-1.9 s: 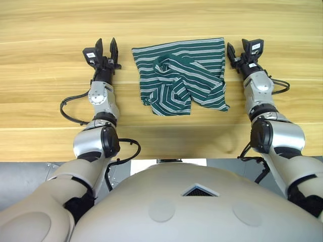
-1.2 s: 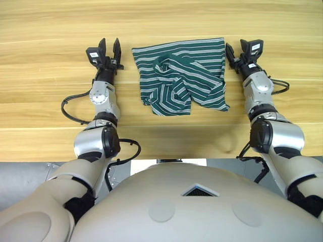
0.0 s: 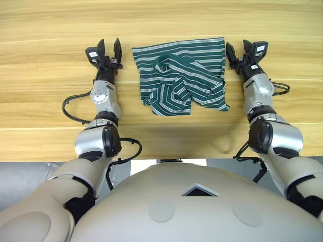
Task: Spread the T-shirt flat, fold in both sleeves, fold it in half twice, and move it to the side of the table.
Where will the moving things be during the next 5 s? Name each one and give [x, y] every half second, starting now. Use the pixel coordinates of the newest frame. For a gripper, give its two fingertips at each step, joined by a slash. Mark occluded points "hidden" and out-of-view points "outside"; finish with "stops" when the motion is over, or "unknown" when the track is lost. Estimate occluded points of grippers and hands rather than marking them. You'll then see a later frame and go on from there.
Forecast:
green striped T-shirt: [182, 76] [182, 76] [182, 76] [182, 76] [182, 76] [181, 76] [180, 76] [180, 74] [180, 43] [179, 13] [180, 18]
left gripper: [103, 39]/[118, 37] [104, 39]/[119, 38] [122, 65]/[136, 70] [150, 76]/[164, 84] [163, 85]/[177, 92] [170, 87]/[180, 91] [175, 86]/[181, 88] [172, 80]/[176, 81] outside outside [153, 0]/[155, 4]
right gripper: [227, 42]/[244, 40] [227, 42]/[243, 40] [235, 77]/[248, 68] [222, 80]/[233, 73] [215, 83]/[224, 78] [207, 85]/[213, 81] [204, 83]/[209, 81] [208, 80]/[213, 77] outside outside [221, 19]/[223, 16]

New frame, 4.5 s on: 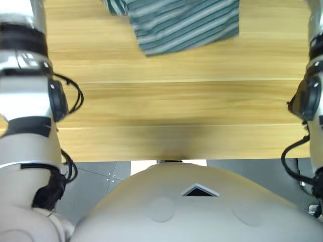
green striped T-shirt: [179, 13] [180, 18] [178, 47] [181, 62] [185, 65] [187, 70] [189, 78] [189, 79] [190, 79] [192, 79] [194, 79]
left gripper: outside [153, 0]/[155, 4] [143, 68]/[144, 71] [143, 104]/[144, 113] [141, 87]/[145, 102] [129, 65]/[136, 79] [113, 75]/[124, 82] [111, 94]/[121, 97] [119, 88]/[125, 89] [131, 84]/[135, 85] [158, 91]/[162, 93]
right gripper: outside [221, 19]/[223, 16] [222, 61]/[224, 57] [234, 86]/[241, 74] [230, 88]/[237, 70] [216, 98]/[221, 78] [210, 111]/[213, 90] [206, 103]/[209, 80] [206, 89]/[210, 63] [208, 76]/[215, 49] [231, 78]/[245, 60]

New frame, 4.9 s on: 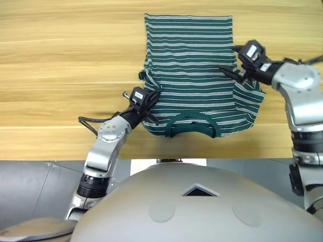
green striped T-shirt: [195, 79] [191, 79] [192, 79] [192, 79] [191, 79] [190, 78] [188, 79] [186, 80] stops
left gripper: [158, 90]/[161, 92] [159, 93]/[166, 95] [158, 90]/[168, 97] [157, 88]/[171, 98] [159, 89]/[174, 99] [161, 90]/[176, 101] [156, 94]/[171, 110] [146, 100]/[161, 123] [138, 105]/[152, 133] [139, 102]/[147, 132] [148, 105]/[153, 128]
right gripper: [219, 68]/[231, 48] [281, 120]/[300, 109] [267, 112]/[281, 103] [253, 103]/[262, 96] [246, 100]/[251, 95] [240, 98]/[242, 94] [239, 106]/[239, 97] [241, 121]/[240, 102] [241, 132]/[240, 106] [236, 131]/[234, 106] [231, 120]/[231, 111]

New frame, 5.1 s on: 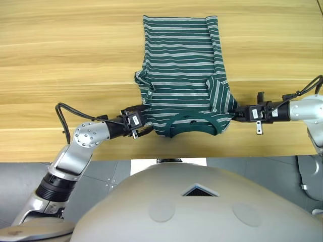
green striped T-shirt: [184, 79] [181, 81] [173, 103] [174, 80] [170, 72] [168, 71] [167, 71] [167, 71] [167, 71] [170, 76] [174, 80]
left gripper: [150, 106]/[154, 127] [153, 122]/[153, 128] [152, 150]/[151, 156] [143, 71]/[143, 82] [123, 47]/[126, 52] [125, 41]/[129, 48] [130, 37]/[144, 52] [135, 33]/[161, 57] [132, 52]/[156, 76] [142, 68]/[165, 90] [126, 50]/[158, 67]
right gripper: [231, 118]/[231, 111] [228, 116]/[228, 113] [238, 137]/[238, 130] [233, 83]/[232, 78] [209, 42]/[208, 37] [201, 37]/[204, 25] [191, 41]/[195, 22] [181, 48]/[186, 22] [169, 55]/[174, 27] [178, 58]/[182, 33] [177, 55]/[186, 31]

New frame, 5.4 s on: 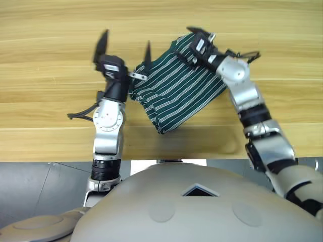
green striped T-shirt: [177, 83] [172, 87] [187, 88] [188, 88] [175, 86] [169, 86] [169, 86] [169, 86] [167, 88] [165, 88] [160, 74]
left gripper: [107, 29]/[149, 41] [0, 8]/[52, 0] [4, 0]/[68, 0] [27, 0]/[86, 0] [58, 8]/[112, 19] [121, 74]/[144, 104] [149, 110]/[153, 136] [146, 116]/[148, 130] [144, 117]/[146, 126] [142, 112]/[143, 117] [132, 83]/[135, 86]
right gripper: [174, 51]/[186, 28] [158, 101]/[168, 86] [189, 107]/[191, 86] [183, 72]/[194, 57] [170, 47]/[182, 22] [204, 107]/[200, 78] [208, 131]/[202, 108] [203, 122]/[201, 111] [206, 117]/[206, 110] [208, 107]/[208, 100] [195, 67]/[197, 58]

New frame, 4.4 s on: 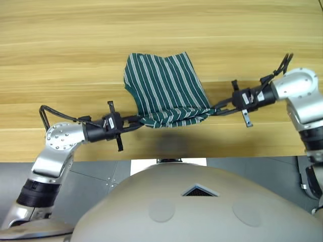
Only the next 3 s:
green striped T-shirt: [166, 91] [161, 77] [155, 63] [154, 60] [175, 59] [227, 55] [278, 51]
left gripper: [144, 117]/[144, 124] [134, 89]/[136, 93] [124, 60]/[128, 62] [98, 36]/[111, 35] [79, 21]/[99, 20] [75, 20]/[99, 21] [72, 19]/[98, 22]
right gripper: [211, 114]/[210, 108] [198, 75]/[199, 67] [185, 36]/[188, 25] [163, 43]/[166, 30] [171, 52]/[175, 40] [225, 49]/[234, 38] [279, 45]/[293, 37]

